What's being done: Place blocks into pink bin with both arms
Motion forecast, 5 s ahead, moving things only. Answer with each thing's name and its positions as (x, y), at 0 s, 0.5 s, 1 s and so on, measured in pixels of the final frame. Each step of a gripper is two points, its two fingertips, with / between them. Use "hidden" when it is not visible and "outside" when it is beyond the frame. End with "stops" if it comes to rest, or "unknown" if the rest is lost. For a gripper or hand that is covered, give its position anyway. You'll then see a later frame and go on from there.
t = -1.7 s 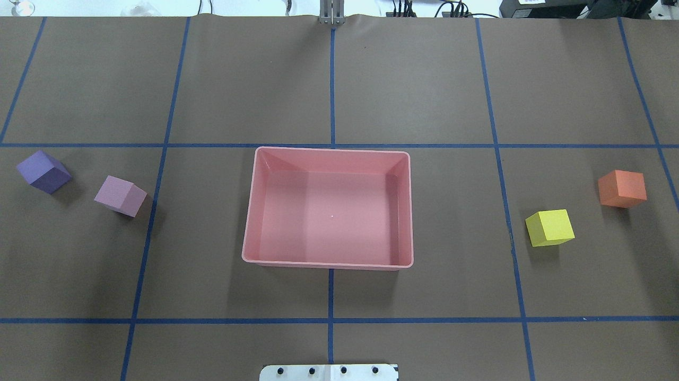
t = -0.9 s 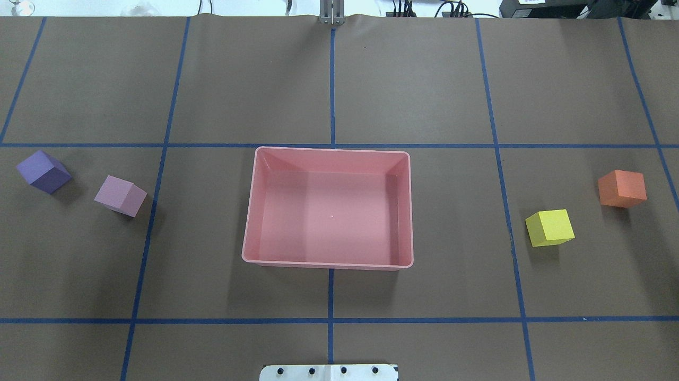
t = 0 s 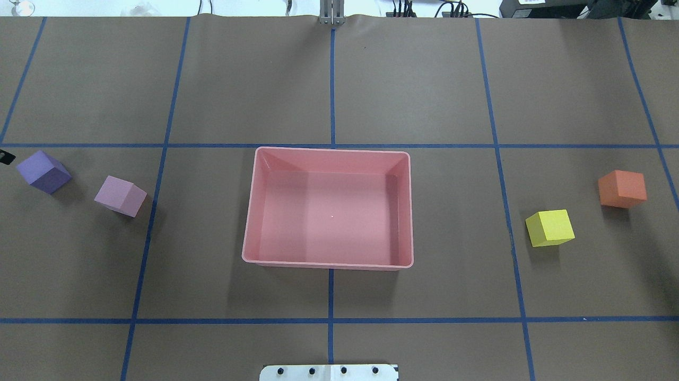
purple block: (45, 171) (45, 171) (45, 171) (48, 171) (61, 161) (99, 132) (173, 157) (250, 188) (312, 216) (321, 234) (321, 234)
robot's left gripper: outside/(4, 157) (5, 144)/(28, 169) (20, 152)/(41, 176) (27, 155)/(47, 177) (48, 151)/(59, 164) (76, 120)/(93, 129) (195, 144)/(216, 147) (282, 189)/(304, 191) (280, 191)/(322, 195) (162, 143)/(197, 153) (26, 117)/(55, 136)
robot's right gripper: outside outside outside outside outside outside outside outside (633, 164)/(673, 162) (621, 164)/(663, 162) (610, 167)/(649, 167)

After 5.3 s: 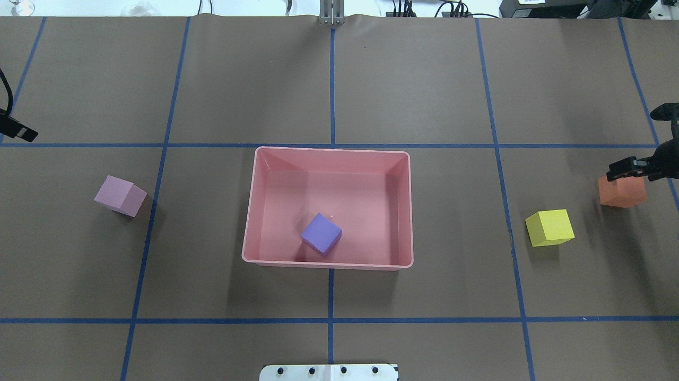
orange block: (622, 188) (617, 188) (604, 182) (522, 151) (440, 156) (398, 184) (373, 201) stops
robot's left gripper: (7, 116)/(34, 137) (4, 117)/(32, 137) (5, 118)/(32, 138) (5, 119)/(33, 138) (6, 121)/(34, 140) (7, 123)/(35, 141) (20, 132)/(50, 149) (39, 157)/(71, 170) (76, 184)/(112, 191) (89, 197)/(126, 204) (97, 199)/(130, 206)
robot's right gripper: (610, 175)/(648, 175) (605, 185)/(641, 184) (582, 171)/(607, 172) (513, 139)/(539, 145) (417, 144)/(443, 154) (362, 174)/(389, 184) (357, 179)/(399, 193) (386, 152)/(431, 161) (446, 123)/(493, 125) (488, 117)/(534, 114) (511, 118)/(557, 113)

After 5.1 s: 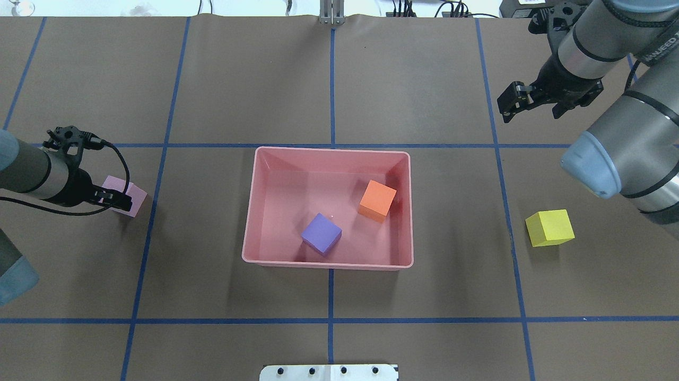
light pink block: (121, 196) (149, 184) (180, 172) (247, 177) (290, 183) (299, 184) stops
yellow block: (550, 228) (550, 228) (550, 228) (550, 228) (550, 228) (550, 228) (550, 228) (550, 228) (549, 228) (527, 195) (493, 183)
robot's left gripper: (100, 199)/(132, 206) (123, 196)/(144, 200) (177, 171)/(202, 175) (257, 186)/(286, 188) (251, 171)/(299, 176) (159, 133)/(201, 147) (93, 121)/(132, 140) (87, 123)/(125, 143) stops
robot's right gripper: (517, 118)/(563, 112) (554, 124)/(599, 116) (576, 143)/(617, 134) (574, 143)/(616, 136) (565, 152)/(606, 145) (555, 185)/(595, 178) (539, 209)/(579, 203) (535, 224)/(575, 217) (531, 229)/(565, 223) (524, 208)/(550, 206) (472, 162)/(503, 164)

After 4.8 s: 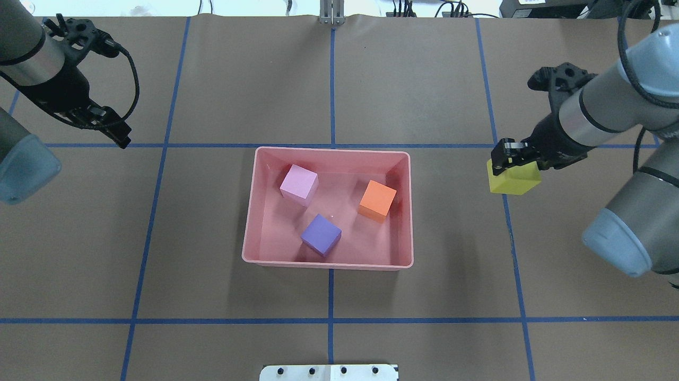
yellow block: (513, 175) (459, 196) (404, 218) (382, 248) stops
robot's left gripper: (87, 126)/(126, 145) (88, 127)/(126, 146) (88, 128)/(126, 147) (88, 128)/(127, 147) (77, 127)/(116, 145) outside/(43, 120) outside outside outside outside outside
robot's right gripper: (498, 174)/(527, 174) (427, 172)/(457, 176) (385, 208)/(416, 212) (375, 211)/(423, 217) (430, 160)/(480, 162) (558, 122)/(607, 112) outside outside outside outside outside

